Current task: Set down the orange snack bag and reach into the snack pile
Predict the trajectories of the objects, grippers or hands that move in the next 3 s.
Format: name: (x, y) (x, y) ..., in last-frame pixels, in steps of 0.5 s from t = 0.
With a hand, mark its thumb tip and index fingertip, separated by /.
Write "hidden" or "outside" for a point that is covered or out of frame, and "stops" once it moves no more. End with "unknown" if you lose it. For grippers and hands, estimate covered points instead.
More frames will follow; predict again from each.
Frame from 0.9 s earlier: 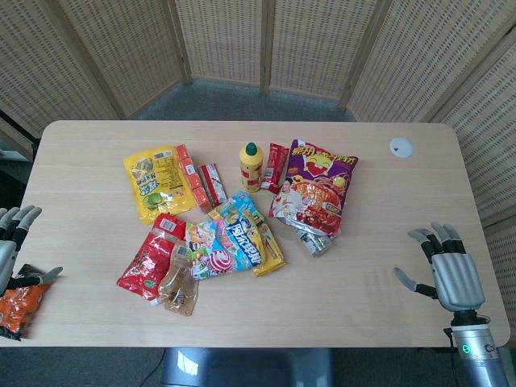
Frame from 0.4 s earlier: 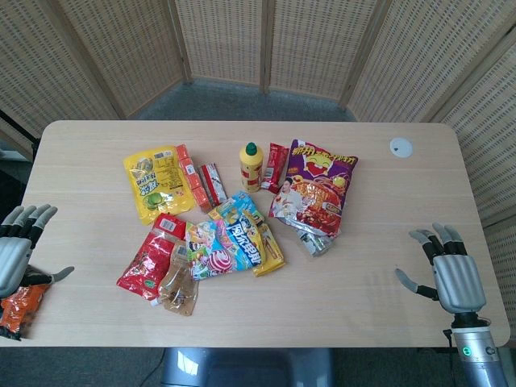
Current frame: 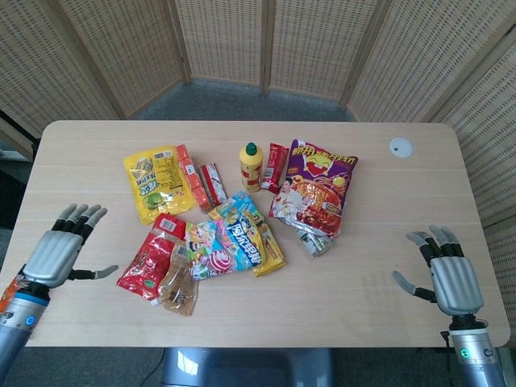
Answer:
blue and yellow candy bag: (225, 245) (225, 245) (225, 245) (224, 245) (221, 241) (208, 222) (198, 204)
left robot hand: (118, 267)/(106, 210) (177, 272)/(173, 218) (196, 277)/(206, 220) (202, 274)/(222, 225) (203, 268)/(222, 226) (191, 247)/(202, 205) (181, 230)/(186, 185)
right robot hand: (393, 273)/(406, 235) (402, 273)/(415, 235) (412, 273)/(425, 235) (421, 273)/(433, 235) (423, 272)/(435, 235) (418, 272)/(429, 235) (413, 272)/(423, 235)

